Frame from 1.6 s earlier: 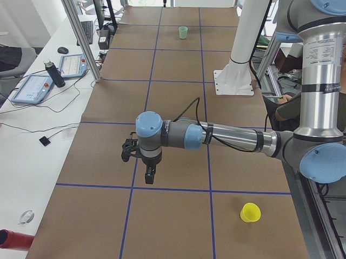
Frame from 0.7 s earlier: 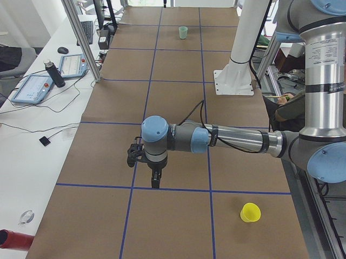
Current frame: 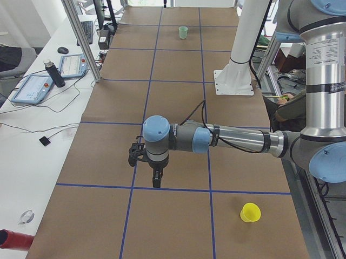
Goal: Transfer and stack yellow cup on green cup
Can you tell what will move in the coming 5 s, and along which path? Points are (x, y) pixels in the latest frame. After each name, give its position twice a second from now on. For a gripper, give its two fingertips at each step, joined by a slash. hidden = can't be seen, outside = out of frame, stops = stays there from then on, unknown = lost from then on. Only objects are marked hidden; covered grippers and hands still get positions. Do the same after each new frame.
robot's left gripper: (158, 185)/(161, 166) (158, 184)/(161, 165) (158, 181)/(161, 162) (161, 179)/(163, 160) (163, 170)/(161, 152) (169, 163)/(161, 149) (183, 162)/(172, 152) (199, 171)/(184, 166) (215, 178)/(197, 180) (226, 188)/(208, 193) (238, 193)/(223, 201)

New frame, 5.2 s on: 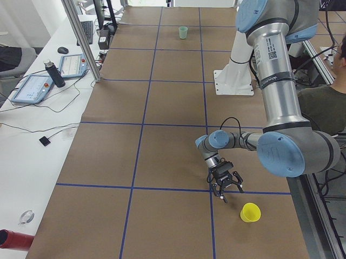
yellow cup: (250, 213) (250, 213) (250, 213) (250, 213) (250, 213) (251, 213) (254, 217) (256, 220) (249, 226) (240, 230) (211, 216)
robot's left gripper: (242, 194)/(227, 203) (246, 201)/(232, 211) (248, 203)/(234, 213) (251, 205)/(237, 215) (253, 208)/(239, 217) (254, 210)/(240, 219) (255, 213)/(244, 219) (259, 220)/(248, 226) (259, 229)/(246, 234) (249, 231)/(235, 235) (226, 230)/(212, 231)

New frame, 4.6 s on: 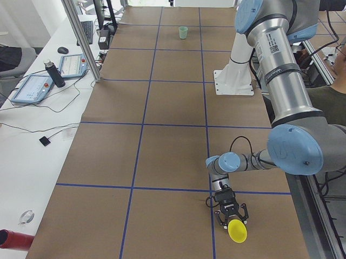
yellow cup: (237, 230) (200, 211) (164, 191) (145, 160) (131, 126) (132, 101) (141, 81) (149, 62) (153, 59) (158, 58) (161, 57)
robot's left gripper: (245, 231)/(230, 235) (215, 227)/(201, 227) (175, 205)/(163, 201) (147, 166)/(138, 161) (130, 128)/(127, 121) (134, 97)/(135, 91) (143, 76)/(146, 70) (149, 68)/(155, 63) (152, 67)/(157, 62) (156, 66)/(162, 61) (160, 64)/(167, 60)
robot's right gripper: (171, 8)/(170, 4) (171, 8)/(170, 5) (171, 8)/(169, 4) (170, 8)/(168, 5) (170, 9)/(168, 6) (169, 10)/(167, 7) (165, 15)/(162, 12) (159, 26)/(158, 23) (156, 39)/(156, 35) (158, 44)/(158, 41) (160, 48)/(160, 45)

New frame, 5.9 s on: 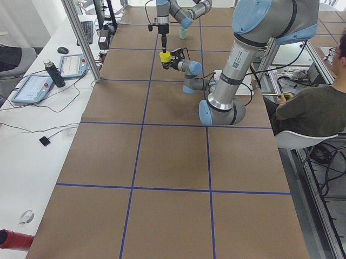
yellow cup: (165, 57) (167, 58) (168, 58) (168, 58) (167, 57) (166, 55) (165, 53) (167, 41) (168, 28) (171, 22) (176, 20)
robot's left gripper: (162, 63)/(169, 60) (165, 65)/(172, 62) (165, 65)/(172, 62) (166, 65)/(172, 62) (166, 65)/(172, 61) (166, 63)/(172, 60) (165, 62)/(174, 57) (164, 60)/(173, 56) (155, 70)/(164, 64) (136, 89)/(142, 79) (113, 107)/(119, 97)
robot's right gripper: (165, 54)/(165, 51) (165, 55)/(165, 52) (167, 57)/(166, 54) (167, 57)/(167, 55) (168, 57)/(168, 56) (168, 57)/(168, 57) (166, 54)/(166, 54) (162, 42)/(162, 42) (163, 28)/(163, 28) (171, 19)/(171, 19) (175, 18)/(175, 17)

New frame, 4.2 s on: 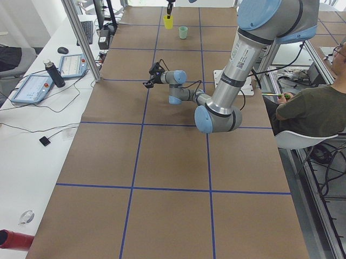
yellow cup: (168, 22) (173, 21) (177, 20) (179, 21) (181, 22) (182, 24) (182, 26) (183, 29) stops
robot's left gripper: (148, 80)/(155, 71) (125, 96)/(130, 87) (107, 117)/(114, 106) (109, 131)/(115, 120) (109, 131)/(116, 119) (109, 129)/(115, 117) (109, 129)/(115, 117) (108, 129)/(114, 116) (104, 141)/(111, 127) (106, 165)/(113, 148) (115, 185)/(124, 166)
robot's right gripper: (167, 23)/(167, 22) (173, 18)/(173, 17) (177, 18)/(177, 18) (180, 20)/(180, 19) (181, 21)/(181, 21) (182, 22)/(182, 22) (181, 24)/(181, 23) (181, 25)/(182, 22) (177, 23)/(177, 19) (167, 20)/(168, 16) (163, 12)/(164, 8)

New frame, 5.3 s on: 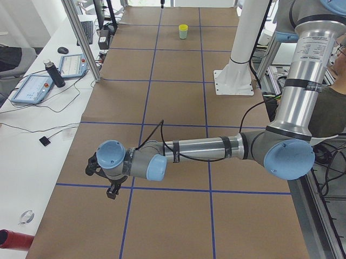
robot's left gripper: (122, 195)/(130, 175) (149, 189)/(152, 168) (164, 185)/(164, 165) (164, 193)/(167, 173) (165, 198)/(168, 178) (165, 195)/(168, 175) (164, 192)/(167, 172) (163, 187)/(166, 167) (164, 190)/(167, 169) (162, 188)/(165, 168) (161, 184)/(163, 165)
robot's right gripper: (163, 9)/(164, 4) (164, 8)/(166, 3) (166, 7)/(167, 2) (169, 5)/(169, 1) (171, 4)/outside (171, 4)/outside (171, 5)/(171, 0) stops

